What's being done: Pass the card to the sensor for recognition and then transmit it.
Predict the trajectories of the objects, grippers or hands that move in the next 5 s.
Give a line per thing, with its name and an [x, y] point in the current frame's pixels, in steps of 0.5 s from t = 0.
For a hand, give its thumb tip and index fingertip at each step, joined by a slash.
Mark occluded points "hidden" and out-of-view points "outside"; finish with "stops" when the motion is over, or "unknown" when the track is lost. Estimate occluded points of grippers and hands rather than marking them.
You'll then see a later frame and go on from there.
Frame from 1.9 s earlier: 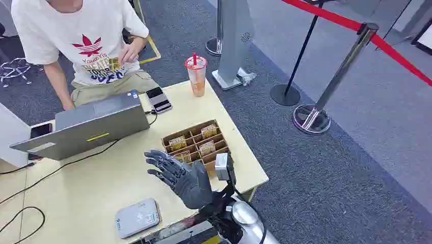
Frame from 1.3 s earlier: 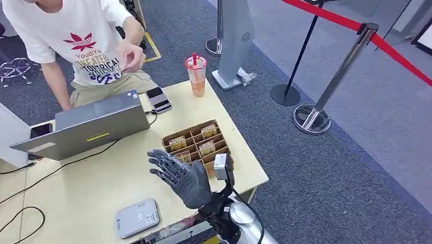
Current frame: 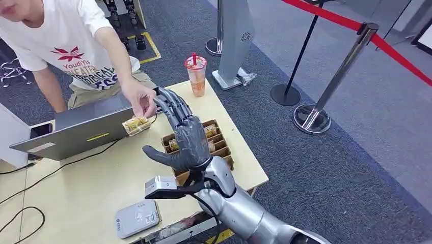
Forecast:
yellow hotel card: [136, 125] [141, 128] [144, 129] [144, 128] [130, 160] [124, 196] [126, 208] [131, 208] [139, 207] [143, 202] [145, 193]
robot hand: [144, 148]/[154, 99] [142, 143]/[141, 111] [140, 134]/[135, 123] [141, 130]/[139, 123] [126, 157]/[126, 144] [119, 191]/[118, 177] [120, 203]/[121, 189] [126, 204]/[128, 191] [134, 203]/[136, 191] [138, 198]/[141, 188] [140, 190]/[143, 179]
human hand on the right: [139, 117]/[146, 117] [143, 115]/[152, 116] [146, 115]/[157, 114] [138, 97]/[147, 100] [144, 88]/[151, 88] [143, 90]/[149, 92] [141, 92]/[147, 93] stops

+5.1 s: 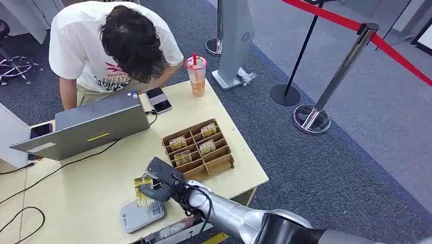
yellow hotel card: [145, 191] [146, 193] [148, 196] [150, 199] [151, 202] [151, 206] [148, 198] [141, 161] [142, 120] [147, 77] [156, 68]
robot hand: [140, 188]/[143, 177] [142, 191]/[145, 179] [144, 194]/[147, 181] [145, 196]/[148, 184] [146, 198]/[149, 187] [147, 201]/[150, 191] [145, 193]/[148, 183] [138, 155]/[142, 143] [140, 114]/[142, 102] [146, 71]/[146, 59] [155, 64]/[156, 52]
human hand on the right: [139, 92]/[146, 93] [146, 88]/[151, 91] [146, 88]/[151, 90] [146, 88]/[151, 91] [146, 88]/[151, 91] [147, 87]/[151, 90] [148, 86]/[153, 90] [151, 84]/[157, 92] [152, 83]/[159, 92] stops

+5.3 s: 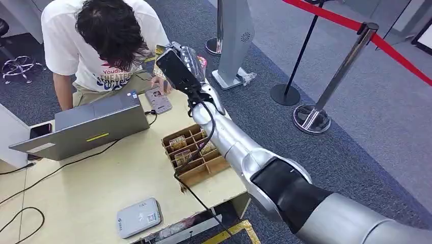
yellow hotel card: [162, 62] [164, 59] [156, 65] [153, 68] [153, 71] [157, 69] [170, 82] [178, 94] stops
robot hand: [161, 61]/[163, 49] [163, 59]/[163, 47] [155, 63]/[155, 53] [152, 67]/[152, 56] [151, 71]/[150, 60] [152, 81]/[160, 50] [162, 100]/[171, 59] [177, 121]/[185, 81] [189, 128]/[193, 102] [198, 128]/[198, 121] [203, 134]/[203, 125]
human hand on the right: [151, 84]/[163, 94] [150, 80]/[160, 86] [146, 71]/[153, 73] [145, 73]/[147, 76] [147, 73]/[149, 79] [155, 70]/[160, 73] [168, 80]/[174, 80] [165, 87]/[172, 86] [156, 88]/[162, 87] [149, 90]/[155, 90] [148, 90]/[154, 90]
human hand on the left: outside outside outside outside outside [103, 91]/[101, 102] [103, 92]/[98, 102] [92, 100]/[87, 107] outside outside outside

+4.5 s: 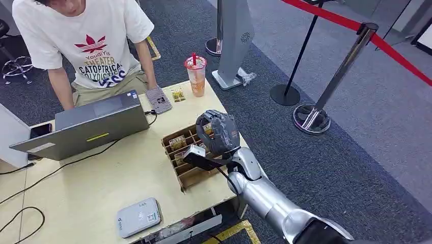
robot hand: [198, 128]/[198, 121] [203, 134]/[203, 125] [207, 139]/[206, 129] [209, 141]/[209, 136] [206, 145]/[207, 134] [204, 146]/[203, 135] [204, 146]/[201, 134] [205, 147]/[201, 133] [207, 144]/[202, 132] [206, 143]/[202, 129] [204, 142]/[202, 131]
human hand on the right: [149, 90]/[155, 90] [148, 90]/[154, 90] [146, 90]/[153, 91] [145, 89]/[157, 91] [142, 88]/[153, 91] [144, 89]/[160, 92] [143, 89]/[160, 92] [140, 90]/[155, 94] [140, 89]/[155, 92] [146, 90]/[165, 95] [146, 89]/[163, 95]

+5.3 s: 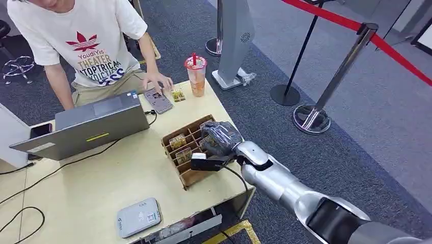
yellow hotel card: [207, 144] [206, 142] [205, 139] [204, 136] [202, 133] [197, 129] [181, 105] [166, 92] [151, 83] [153, 85] [164, 76]
wooden card organizer: [198, 150] [197, 148] [196, 146] [195, 143] [193, 141] stops
robot hand: [203, 142]/[202, 131] [203, 141]/[202, 131] [204, 139]/[202, 129] [203, 135]/[201, 125] [201, 132]/[199, 121] [196, 124]/[193, 113] [185, 99]/[182, 91] [172, 86]/[169, 79] [159, 77]/[155, 70] [161, 95]/[155, 73] [160, 114]/[156, 76]
human hand on the right: [145, 89]/[161, 94] [142, 91]/[161, 94] [142, 89]/[162, 93] [142, 87]/[160, 89] [142, 85]/[156, 84] [142, 87]/[156, 88] [141, 74]/[157, 78] [143, 78]/[155, 81] [145, 86]/[152, 89] [149, 85]/[156, 87] [161, 76]/[168, 75]

